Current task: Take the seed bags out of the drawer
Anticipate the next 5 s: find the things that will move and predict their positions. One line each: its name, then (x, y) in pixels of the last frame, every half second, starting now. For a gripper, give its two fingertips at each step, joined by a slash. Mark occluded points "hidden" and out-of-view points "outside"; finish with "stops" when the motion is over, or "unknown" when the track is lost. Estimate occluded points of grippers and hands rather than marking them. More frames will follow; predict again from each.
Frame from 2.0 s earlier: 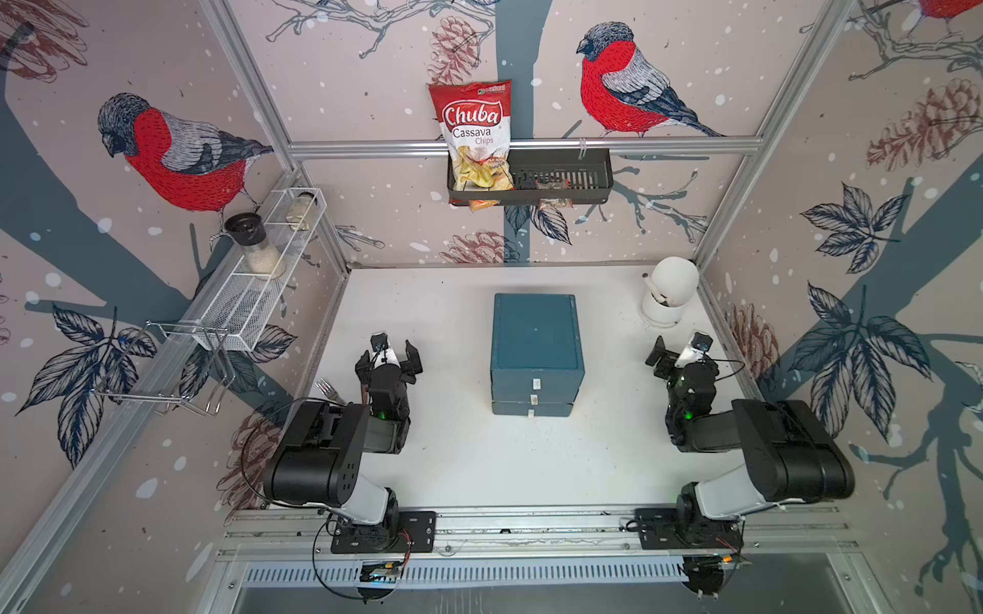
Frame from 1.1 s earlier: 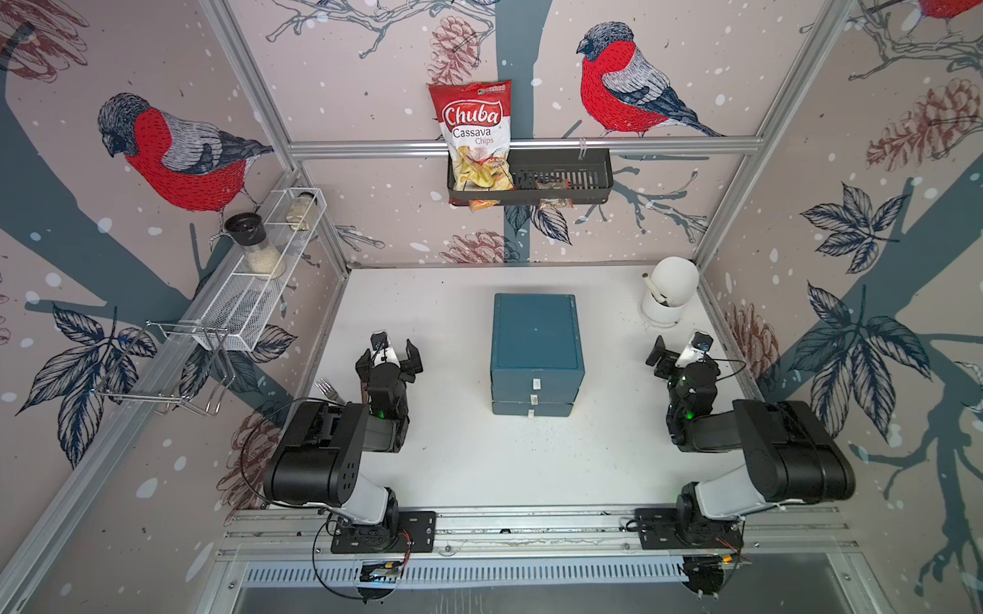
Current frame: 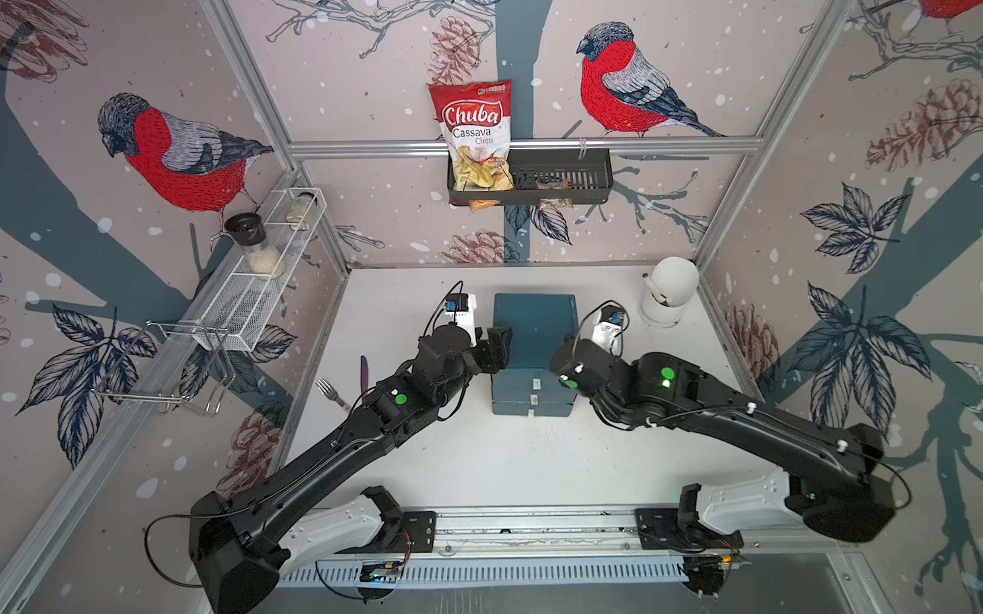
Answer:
teal drawer with white pull tab: (536, 347) (536, 347) (536, 345) (535, 343) (533, 340) (533, 342) (533, 353) (536, 379) (541, 394) stops
orange striped seed bag: hidden hidden hidden hidden hidden hidden hidden (522, 375) (525, 389) (527, 396) (527, 398)
robot's left gripper: (483, 330)/(511, 330) (487, 347)/(508, 349) (489, 355)/(508, 356) (489, 355)/(506, 355) (485, 355)/(506, 354) (478, 353)/(496, 350) (487, 351)/(499, 348) (487, 349)/(498, 346) (488, 348)/(499, 344) (480, 350)/(500, 344) (459, 335)/(486, 328)
robot's right gripper: (570, 355)/(581, 358) (537, 383)/(548, 384) (530, 379)/(554, 383) (532, 378)/(540, 379) (534, 376)/(536, 376) (530, 381)/(532, 381) (531, 388)/(534, 388) (534, 426)/(537, 426) (539, 439)/(541, 438) (523, 450)/(561, 444) (525, 397)/(562, 398)

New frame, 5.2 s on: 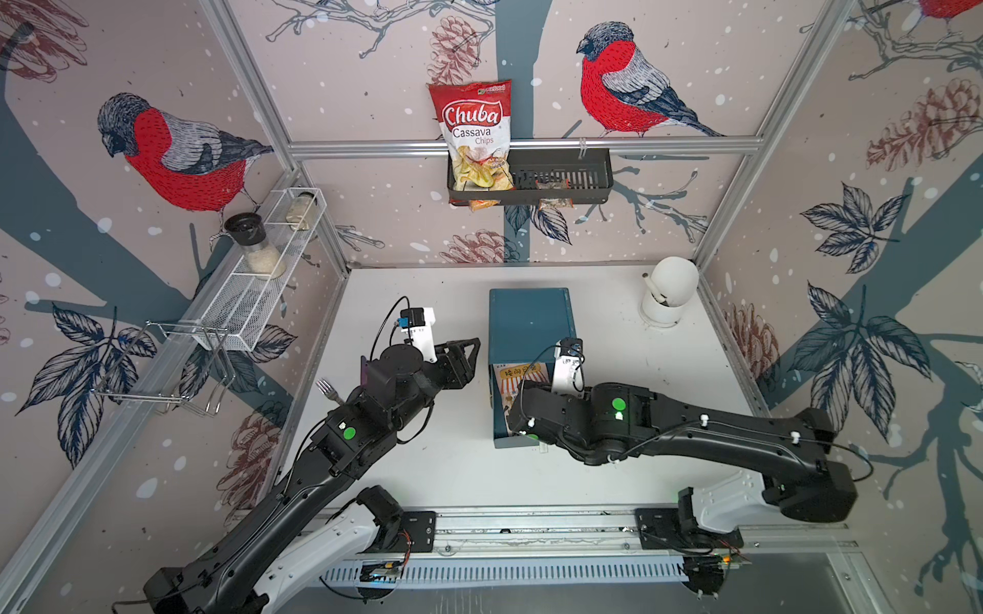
orange striped seed bag: (527, 398) (527, 398) (527, 398) (527, 398) (525, 398) (522, 399) (521, 397) (527, 399) (537, 404) (607, 381) (665, 374)
robot's left gripper: (457, 344)/(478, 341) (461, 354)/(488, 352) (473, 370)/(488, 372) (476, 381)/(494, 385) (483, 389)/(500, 391) (485, 394)/(501, 397) (483, 394)/(499, 396) (482, 393)/(499, 396) (477, 385)/(496, 386) stops
robot's right gripper: (522, 388)/(570, 392) (525, 376)/(568, 379) (525, 385)/(557, 387) (531, 386)/(561, 390) (531, 391)/(561, 395) (525, 386)/(536, 388) (534, 387)/(535, 387) (538, 379)/(540, 379) (551, 390)/(553, 390) (603, 364)/(604, 364) (711, 394)/(712, 395)

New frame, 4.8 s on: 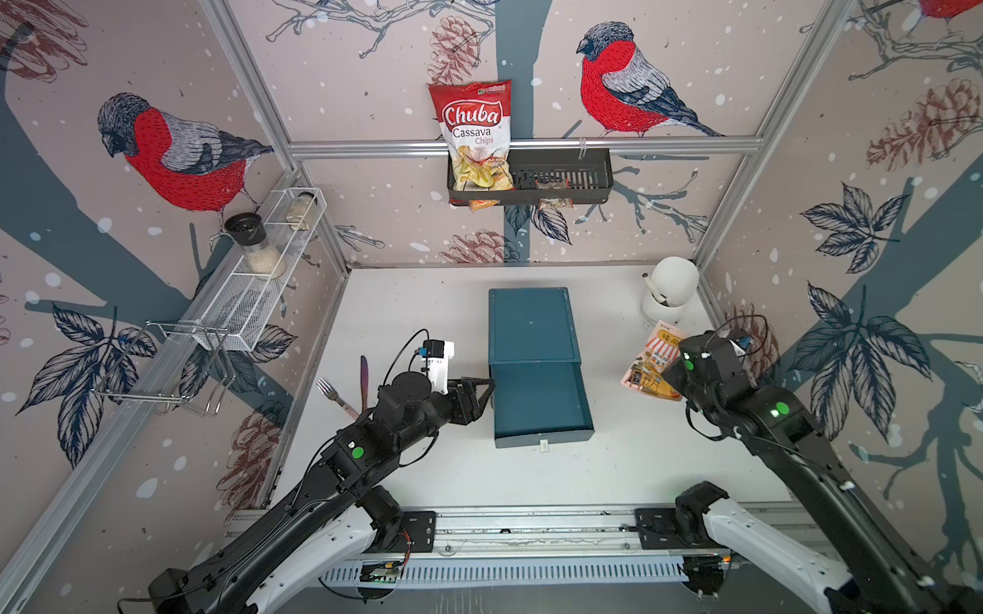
teal drawer with white pull tab: (542, 401) (542, 401) (542, 401) (542, 401) (542, 401) (542, 401) (540, 395) (537, 382) (534, 361) (532, 346) (531, 340)
orange striped seed bag: (657, 362) (677, 391) (689, 409) stops
robot's left gripper: (475, 381)/(494, 382) (474, 383)/(493, 384) (474, 383)/(494, 383) (474, 377)/(496, 378) (474, 352)/(499, 349) (482, 351)/(504, 349) stops
robot's right gripper: (681, 366)/(682, 367) (714, 420)/(715, 421) (712, 418)/(714, 422) (672, 357)/(690, 373) (525, 419)/(554, 410) (508, 465)/(544, 447) (528, 453)/(558, 443) (520, 437)/(543, 430) (520, 410)/(534, 407) (525, 384)/(539, 384) (522, 378)/(544, 379)

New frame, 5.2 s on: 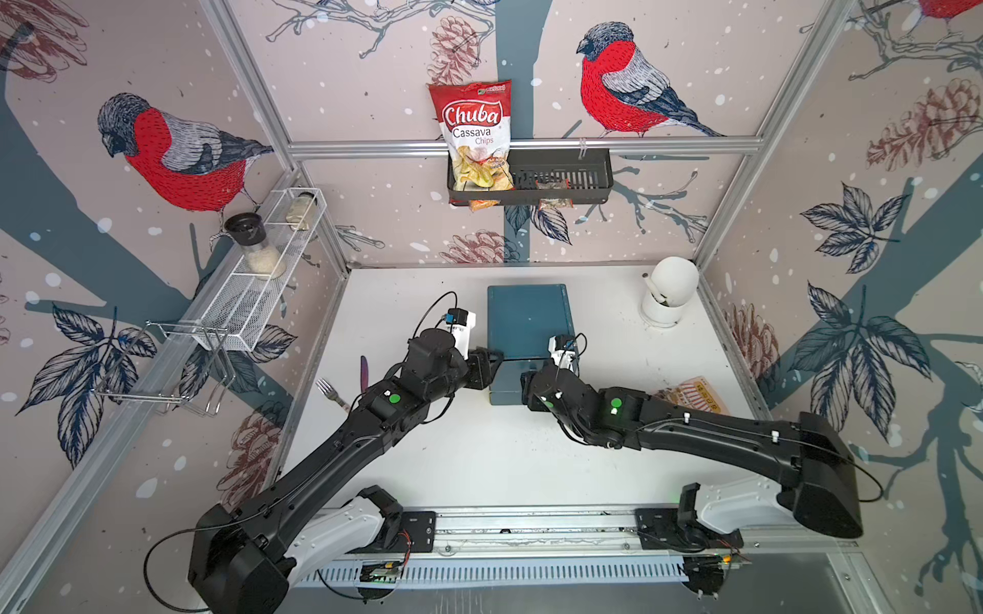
robot's right gripper: (522, 376)/(547, 378) (526, 376)/(553, 379) (528, 389)/(554, 392) (536, 402)/(556, 406) (540, 400)/(549, 404) (532, 394)/(541, 399) (530, 388)/(536, 393) (530, 385)/(535, 388) (531, 385)/(532, 386) (534, 393)/(535, 394) (548, 398)/(549, 399)

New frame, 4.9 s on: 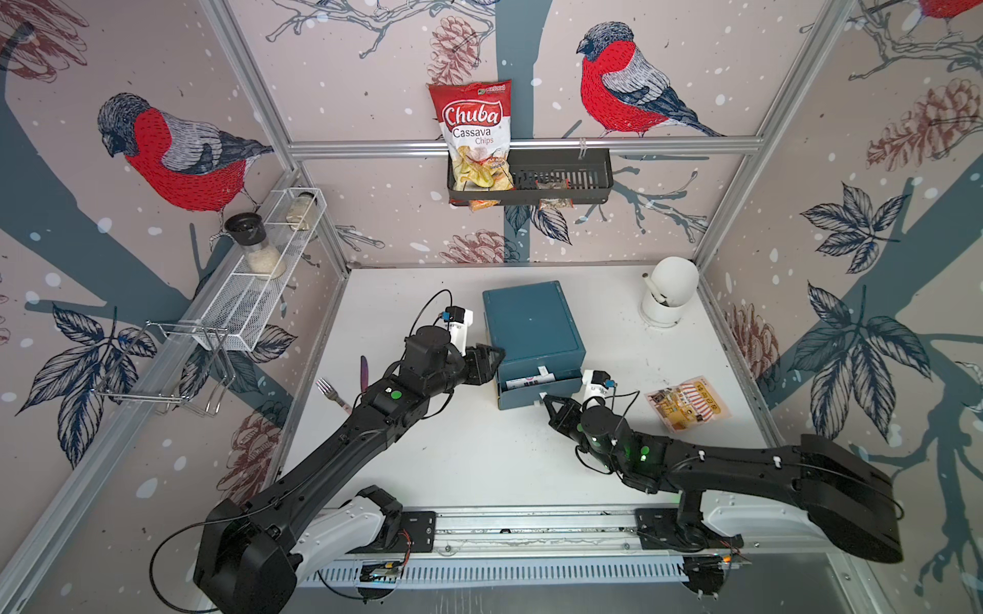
teal drawer with white pull tab: (534, 364) (536, 365) (530, 365) (531, 391) (535, 406) stops
pink flower seed bag: (525, 359) (527, 361) (522, 361) (525, 386) (527, 403) stops
robot's right gripper: (546, 397)/(547, 398) (539, 400)/(540, 400) (534, 402)/(536, 403) (537, 431)/(539, 432) (541, 449)/(542, 449) (534, 450)/(555, 451) (539, 419)/(568, 422) (533, 407)/(560, 408) (529, 420)/(552, 420) (527, 402)/(553, 404) (528, 395)/(552, 399)

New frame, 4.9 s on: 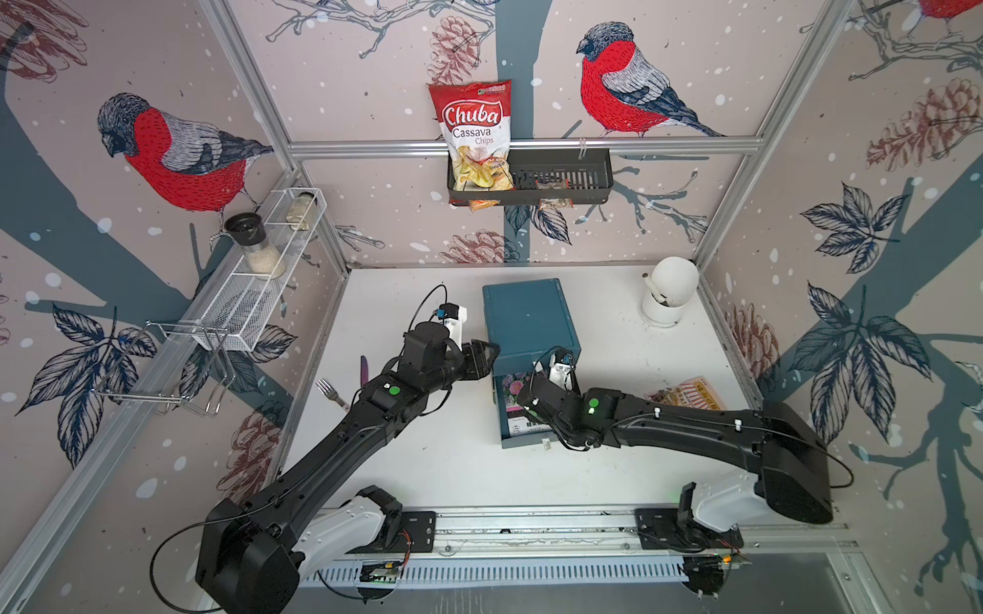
pink flower seed bag: (528, 401) (528, 400) (524, 398) (520, 396) (516, 398) (526, 396) (546, 390) (565, 384) (605, 381) (630, 382) (639, 396)
robot's left gripper: (481, 350)/(498, 348) (481, 349)/(497, 348) (480, 349)/(497, 348) (479, 348)/(496, 347) (477, 348)/(493, 347) (474, 350)/(490, 349) (473, 350)/(490, 349) (474, 353)/(491, 353) (468, 343)/(487, 342) (443, 349)/(466, 338) (449, 348)/(466, 341)
robot's right gripper: (529, 395)/(553, 398) (518, 398)/(541, 401) (527, 391)/(551, 397) (524, 394)/(529, 395) (519, 391)/(521, 392) (514, 393)/(515, 393) (525, 405)/(526, 405) (584, 385)/(586, 385) (650, 370)/(651, 371) (638, 384)/(639, 386) (651, 403)/(651, 404)

